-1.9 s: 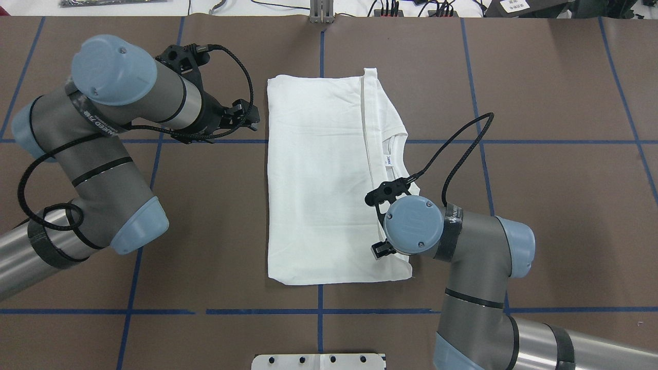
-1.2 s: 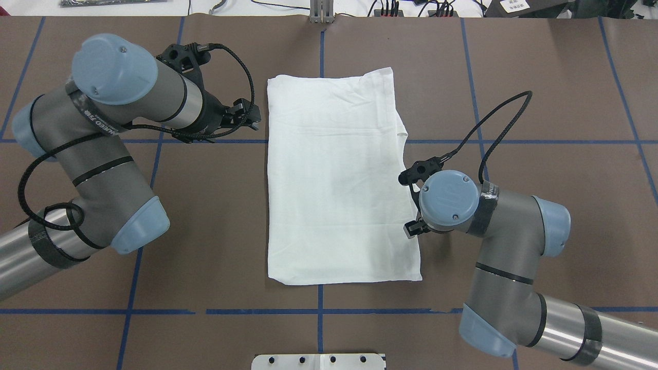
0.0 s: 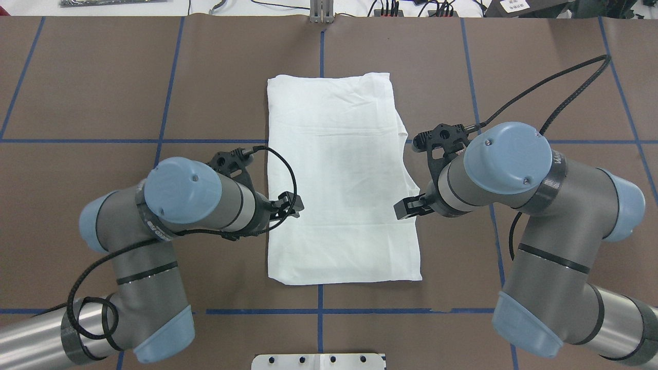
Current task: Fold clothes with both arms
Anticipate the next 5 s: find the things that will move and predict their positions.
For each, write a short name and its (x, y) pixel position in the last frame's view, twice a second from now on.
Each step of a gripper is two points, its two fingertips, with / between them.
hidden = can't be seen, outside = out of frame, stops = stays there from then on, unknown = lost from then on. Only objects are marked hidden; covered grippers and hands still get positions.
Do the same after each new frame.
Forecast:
robot's left gripper: (258, 230)/(295, 214) (262, 266)/(297, 248) (264, 281)/(297, 266) (267, 278)/(294, 265) (264, 267)/(290, 254) (265, 269)/(291, 256) (267, 270)/(292, 258) (268, 271)/(291, 260) (276, 270)/(285, 265) (281, 267)/(282, 267) (280, 265)/(282, 265)
robot's right gripper: (406, 213)/(448, 203) (407, 213)/(450, 205) (406, 214)/(449, 206) (406, 215)/(449, 206) (407, 215)/(449, 206) (407, 215)/(449, 206) (407, 215)/(450, 206) (408, 215)/(450, 206) (408, 215)/(450, 206) (403, 221)/(446, 216) (383, 249)/(426, 257)

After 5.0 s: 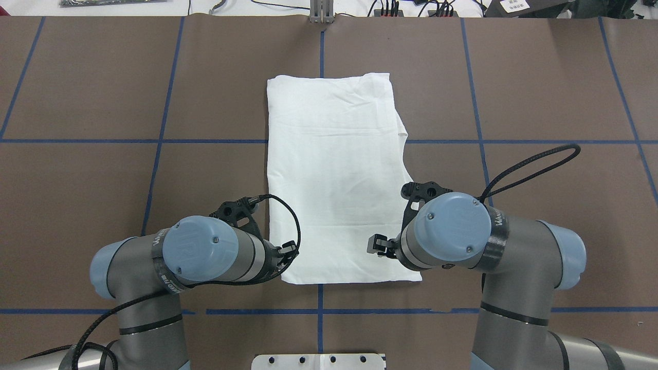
white shirt: (337, 180) (337, 180) (337, 180) (337, 180) (337, 180) (337, 180) (338, 180) (339, 180) (337, 185) (330, 203) (324, 235)
robot's left gripper: (280, 265)/(282, 264) (280, 261)/(281, 260) (282, 260)/(284, 259) (282, 260)/(284, 259) (283, 260)/(284, 259) (283, 260)/(284, 259) (282, 260)/(284, 259) (283, 260)/(284, 259) (283, 260)/(285, 259) (272, 284)/(274, 283) (256, 335)/(258, 334)
robot's right gripper: (382, 251)/(425, 259) (373, 253)/(411, 273) (368, 251)/(401, 274) (372, 254)/(406, 278) (378, 265)/(412, 288) (380, 263)/(413, 286) (384, 265)/(407, 281) (391, 268)/(393, 269) (386, 262)/(388, 263) (379, 283)/(380, 284) (369, 333)/(371, 334)

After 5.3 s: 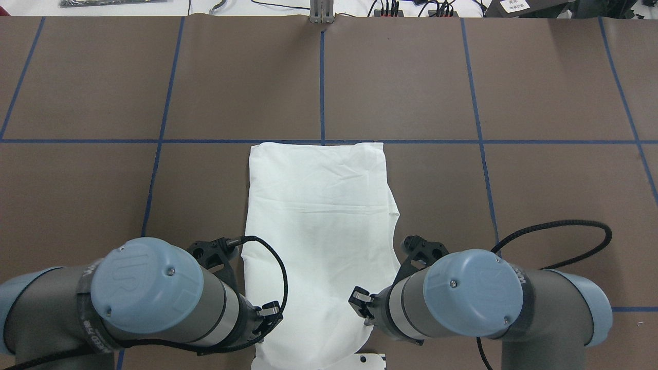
white shirt: (320, 254) (321, 223) (318, 206) (317, 200) (317, 194) (316, 192) (317, 190) (317, 188) stops
robot's left gripper: (257, 335)/(259, 335) (251, 275)/(253, 274) (240, 212)/(242, 211) (248, 172)/(250, 172) (250, 157)/(251, 157) (254, 154)/(256, 154) (255, 153)/(257, 152) (252, 147)/(253, 146) (252, 146)/(253, 145) (241, 147)/(259, 136) (212, 134)/(246, 113)
robot's right gripper: (368, 323)/(370, 324) (369, 256)/(371, 257) (372, 209)/(374, 210) (361, 178)/(362, 179) (361, 156)/(362, 157) (352, 148)/(354, 149) (356, 146)/(357, 147) (359, 148)/(360, 149) (356, 147)/(357, 147) (346, 138)/(368, 152) (326, 148)/(361, 165)

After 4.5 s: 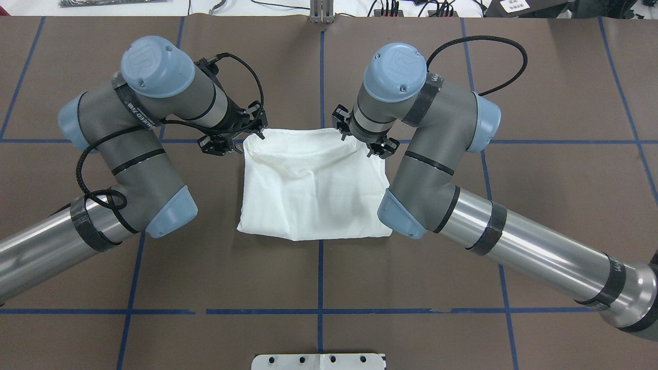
robot's left gripper: (242, 148)/(259, 136) (213, 135)/(246, 113) (178, 111)/(214, 94) (166, 100)/(203, 83) (166, 100)/(202, 82) (166, 101)/(203, 83) (125, 106)/(166, 97) (5, 81)/(51, 85) outside outside outside
robot's right gripper: (346, 138)/(368, 152) (326, 147)/(361, 165) (309, 177)/(347, 179) (298, 175)/(335, 169) (299, 152)/(334, 147) (306, 120)/(341, 115) (369, 88)/(406, 82) (499, 71)/(535, 58) (640, 78)/outside outside outside

